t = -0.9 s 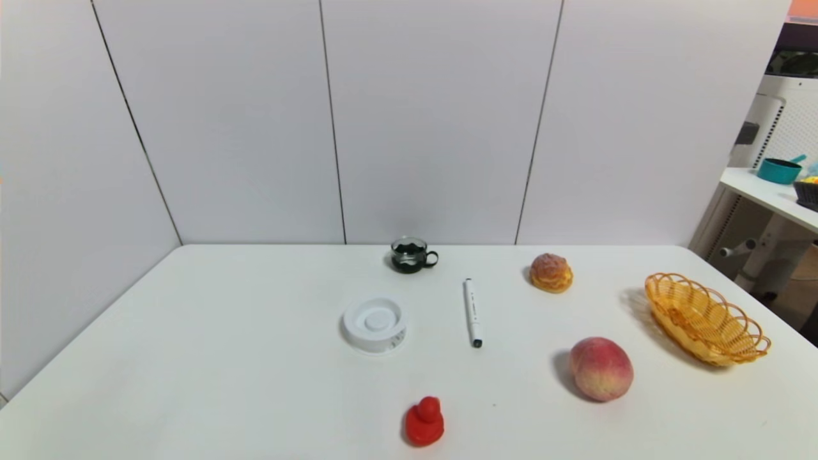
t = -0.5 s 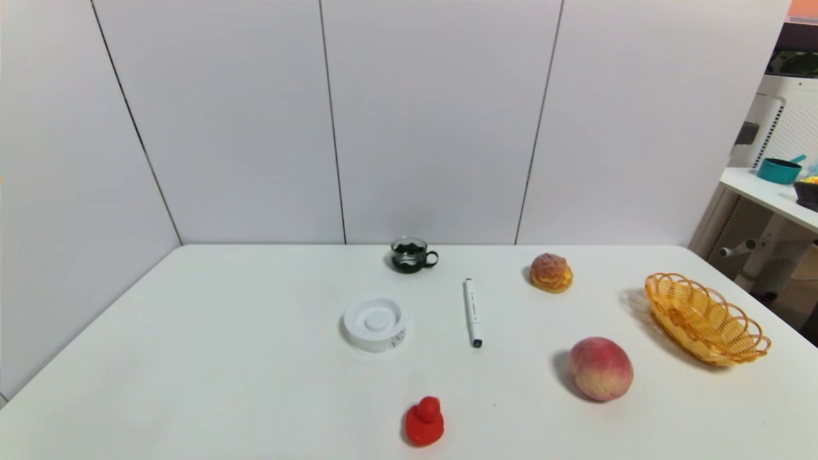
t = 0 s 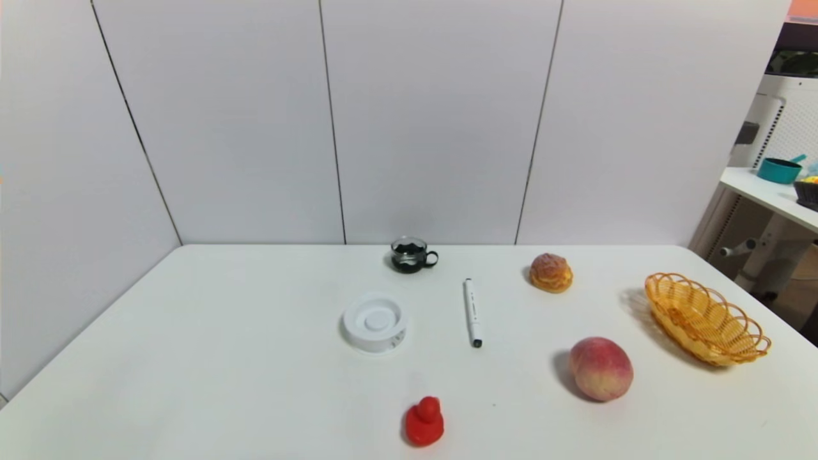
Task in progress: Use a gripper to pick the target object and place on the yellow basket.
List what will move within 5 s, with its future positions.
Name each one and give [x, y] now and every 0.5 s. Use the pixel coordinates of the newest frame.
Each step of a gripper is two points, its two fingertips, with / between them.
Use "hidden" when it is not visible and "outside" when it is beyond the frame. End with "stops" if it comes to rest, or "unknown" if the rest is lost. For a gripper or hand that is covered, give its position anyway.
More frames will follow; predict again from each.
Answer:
white round dish: [374, 323] [374, 323] [374, 323] [374, 323] [374, 323] [374, 323] [374, 323] [374, 323] [375, 323] [383, 318] [394, 310]
black robot gripper: outside outside [438, 93]/[493, 57] [411, 171]/[460, 146] [393, 260]/[434, 244] [393, 299]/[430, 285] [386, 303]/[423, 290] [385, 309]/[421, 296] [390, 313]/[419, 302] [397, 310]/[408, 306] [405, 302]/[414, 299]

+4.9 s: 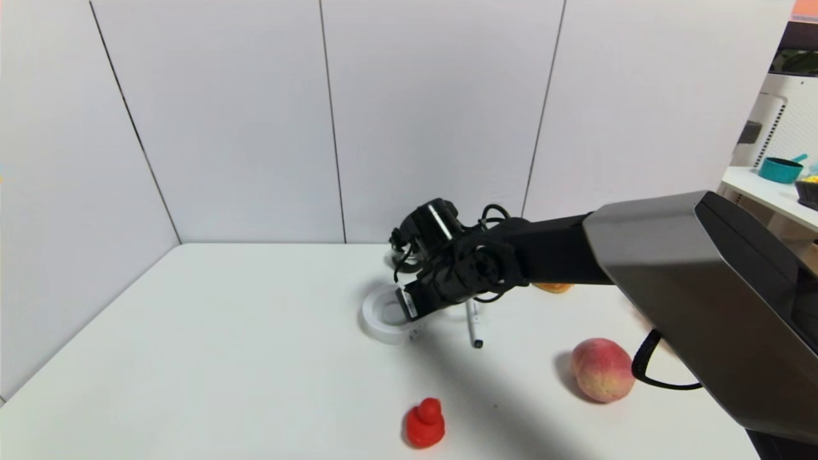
white round dish: [392, 313] [411, 282] [513, 191] [663, 190] [678, 230] [693, 270] [705, 304] stops
black robot gripper: [403, 305]/[412, 303] [425, 272]/[434, 268] [536, 181]/[545, 177] [688, 182]/[698, 179] [696, 216]/[718, 213] [705, 250]/[737, 248] [712, 280]/[754, 279] outside outside outside outside

